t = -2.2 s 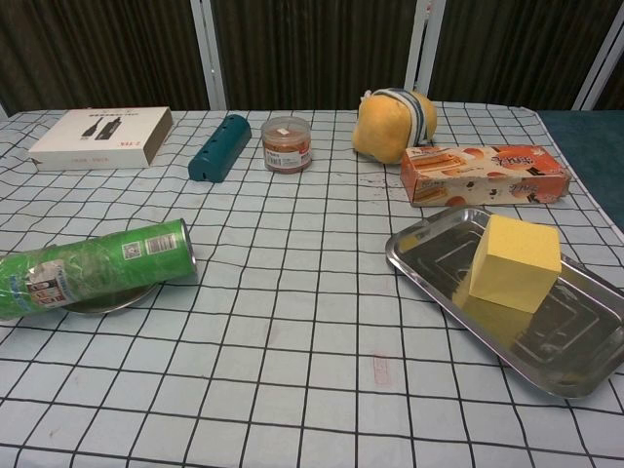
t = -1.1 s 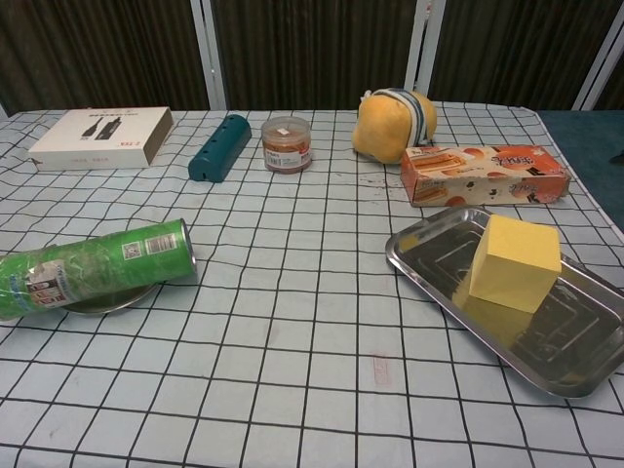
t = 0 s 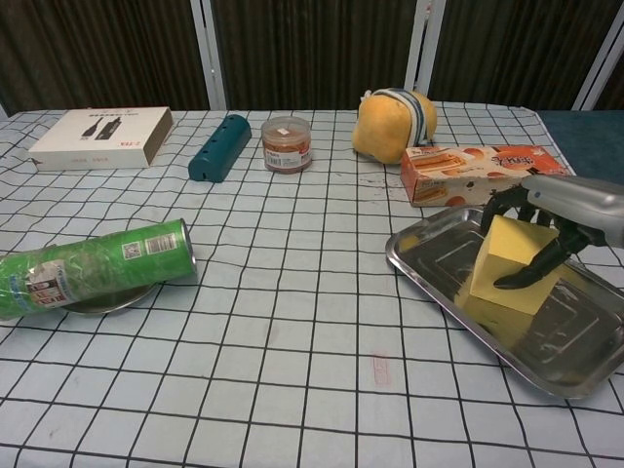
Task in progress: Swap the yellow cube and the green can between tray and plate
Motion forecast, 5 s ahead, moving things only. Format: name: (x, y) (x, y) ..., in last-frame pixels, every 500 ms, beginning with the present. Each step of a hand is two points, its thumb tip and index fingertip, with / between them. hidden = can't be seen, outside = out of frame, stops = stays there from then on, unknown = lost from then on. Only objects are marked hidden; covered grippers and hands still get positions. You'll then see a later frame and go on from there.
yellow cube: (516, 264) (466, 206) (350, 178) (315, 196) (324, 224) stops
green can: (92, 269) (92, 269) (92, 269) (92, 269) (92, 269) (92, 269) (92, 269) (92, 269) (92, 269) (97, 264) (151, 255)
left robot hand: outside outside outside outside outside outside outside (45, 282)/(96, 186) (103, 303)/(149, 222) (119, 294)/(155, 218) (179, 282)/(209, 206)
right robot hand: (494, 284)/(483, 232) (442, 220)/(438, 176) (328, 194)/(326, 151) (289, 188)/(281, 132) (380, 182)/(355, 77) (515, 167)/(484, 39) outside outside outside outside outside

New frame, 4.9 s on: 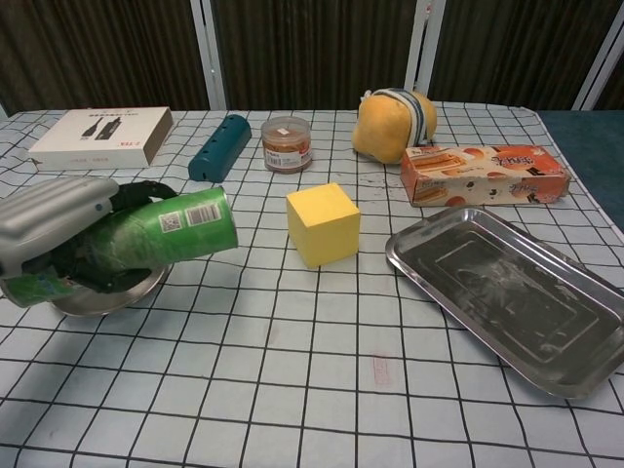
yellow cube: (324, 224) (324, 224) (324, 224) (324, 224) (324, 224) (324, 224) (324, 224) (323, 230) (291, 211) (202, 201) (109, 226)
green can: (120, 247) (276, 288) (309, 296) (293, 300) (290, 307) stops
left robot hand: (150, 271)/(177, 197) (294, 325)/(334, 241) (320, 329)/(366, 250) (299, 327)/(353, 250) (300, 284)/(350, 195) (359, 257)/(403, 172) (345, 252)/(384, 177) (342, 250)/(377, 176) (312, 226)/(337, 171) (223, 214)/(241, 174) (124, 236)/(150, 186)

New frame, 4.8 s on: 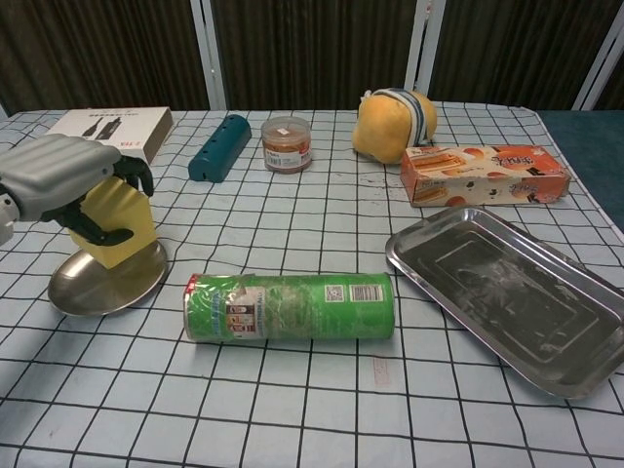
yellow cube: (112, 221) (104, 232) (98, 247) stops
green can: (290, 307) (290, 307) (290, 307) (290, 307) (290, 307) (290, 307) (290, 307) (293, 295) (337, 232) (484, 238) (528, 252)
left robot hand: (133, 233)/(151, 194) (111, 240)/(147, 175) (66, 223)/(103, 146) outside outside outside outside outside outside outside outside
right robot hand: outside outside outside outside (484, 307)/(397, 171) (381, 332)/(316, 219) (304, 340)/(276, 273) (299, 314)/(294, 263) (340, 252)/(339, 199) (480, 259)/(474, 203) (529, 270)/(515, 201)

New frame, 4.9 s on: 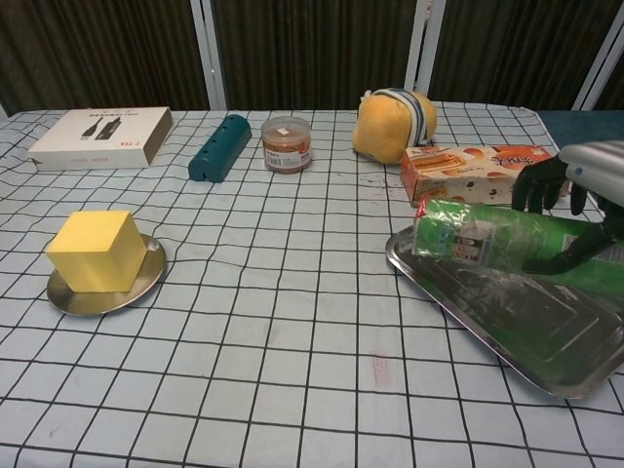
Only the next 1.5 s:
green can: (527, 248) (533, 271) stops
right robot hand: (524, 267)/(517, 210) (551, 280)/(507, 169) outside outside

